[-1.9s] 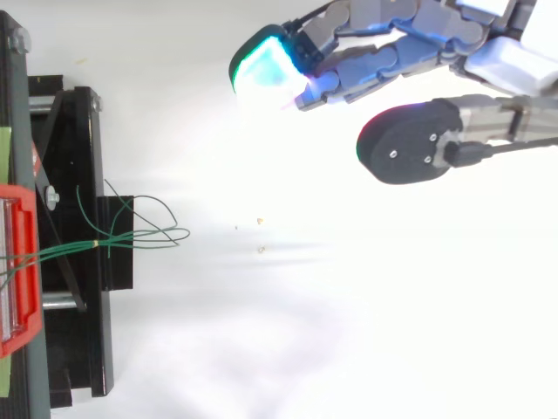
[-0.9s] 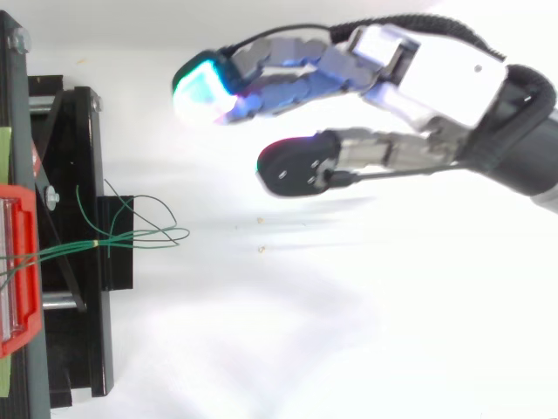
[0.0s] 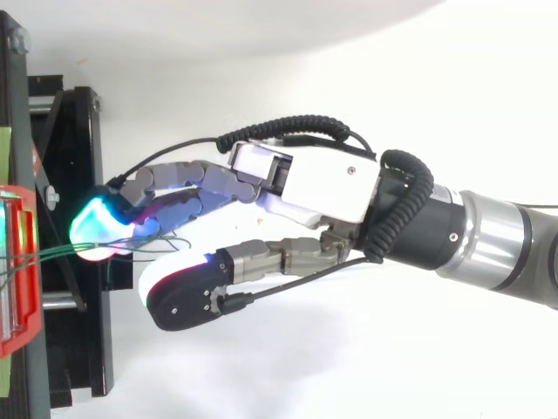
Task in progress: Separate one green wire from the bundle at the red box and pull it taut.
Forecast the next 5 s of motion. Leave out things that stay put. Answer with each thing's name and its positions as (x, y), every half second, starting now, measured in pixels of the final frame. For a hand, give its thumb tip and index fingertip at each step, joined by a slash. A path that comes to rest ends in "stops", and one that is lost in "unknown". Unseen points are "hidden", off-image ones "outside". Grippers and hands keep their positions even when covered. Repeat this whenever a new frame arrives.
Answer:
green wire bundle: (106, 244) (108, 252) (107, 251) (107, 254) (110, 264) (112, 270) (115, 273) (115, 267) (115, 269) (119, 273) (121, 277)
robot hand with glowing fingertips: (142, 293)/(79, 252) (140, 312)/(100, 274) (132, 295)/(104, 271) (125, 287)/(106, 273) (110, 305)/(100, 292) (102, 313)/(99, 303) (106, 325)/(103, 305) (95, 304)/(101, 298) (96, 311)/(100, 297) (103, 324)/(101, 297) (104, 327)/(101, 298)

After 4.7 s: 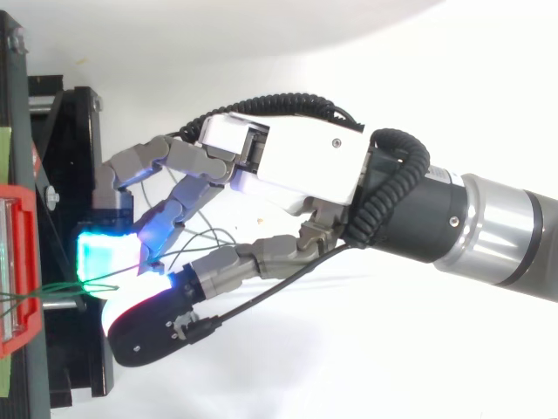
green wire bundle: (121, 275) (121, 278) (122, 278) (122, 275) (123, 281) (122, 288) (124, 287) (127, 283) (143, 249) (158, 209) (168, 209)
robot hand with glowing fingertips: (106, 329)/(101, 298) (103, 326)/(101, 298) (119, 339)/(105, 296) (108, 322)/(104, 294) (119, 334)/(103, 296) (97, 313)/(99, 304) (99, 304)/(109, 301) (110, 300)/(122, 295) (158, 246)/(176, 240) (197, 197)/(216, 190) (218, 200)/(236, 192)

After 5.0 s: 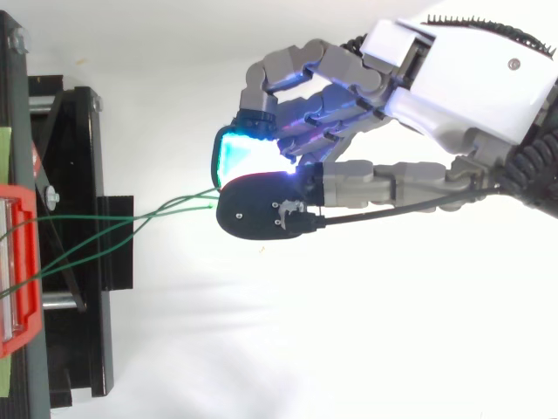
green wire bundle: (168, 209) (174, 219) (199, 208) (215, 184) (232, 170) (248, 184) (213, 286) (193, 347) (196, 345) (252, 287) (266, 276)
robot hand with glowing fingertips: (218, 200)/(236, 192) (228, 214)/(249, 209) (287, 178)/(308, 180) (320, 138)/(340, 141) (347, 116)/(367, 113) (352, 148)/(375, 135) (279, 294)/(296, 280) (238, 382)/(252, 368) (243, 383)/(260, 368) (339, 303)/(358, 290) (361, 285)/(378, 274)

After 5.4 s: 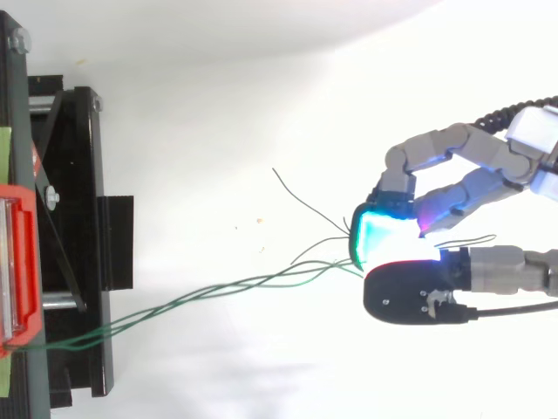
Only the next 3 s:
green wire bundle: (269, 277) (255, 295) (244, 309) stops
robot hand with glowing fingertips: (364, 282)/(378, 273) (332, 318)/(340, 303) (307, 347)/(310, 326) stops

